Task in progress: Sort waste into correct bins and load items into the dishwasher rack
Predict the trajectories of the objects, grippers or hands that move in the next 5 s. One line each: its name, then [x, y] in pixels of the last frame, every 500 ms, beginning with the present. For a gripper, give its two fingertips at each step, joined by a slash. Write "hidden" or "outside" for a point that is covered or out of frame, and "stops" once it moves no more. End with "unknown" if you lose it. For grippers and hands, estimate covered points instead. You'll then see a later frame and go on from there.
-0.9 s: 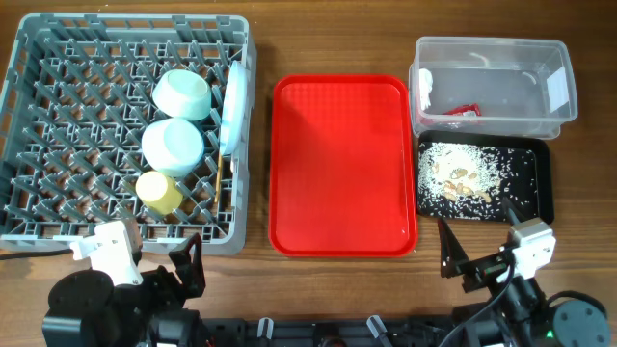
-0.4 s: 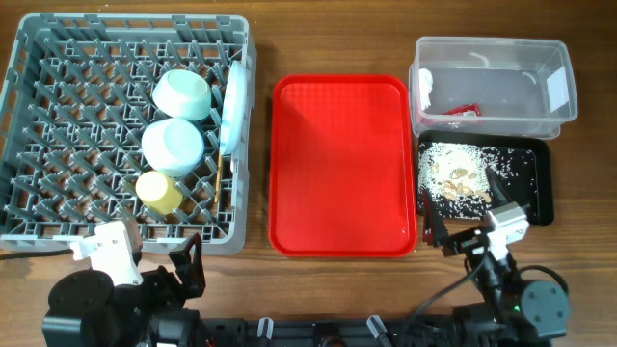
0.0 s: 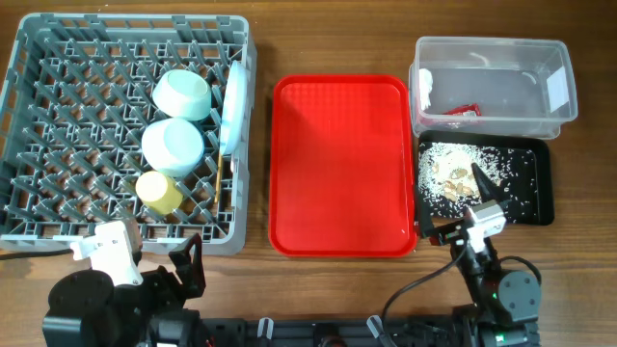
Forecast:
robot's left gripper: [142, 245]/[198, 235] [142, 245]/[199, 235] [142, 245]/[199, 235] [142, 245]/[199, 235] [142, 245]/[199, 235] [135, 234]/[191, 223] [143, 209]/[193, 198] [144, 181]/[199, 179] [159, 182]/[212, 184] stops

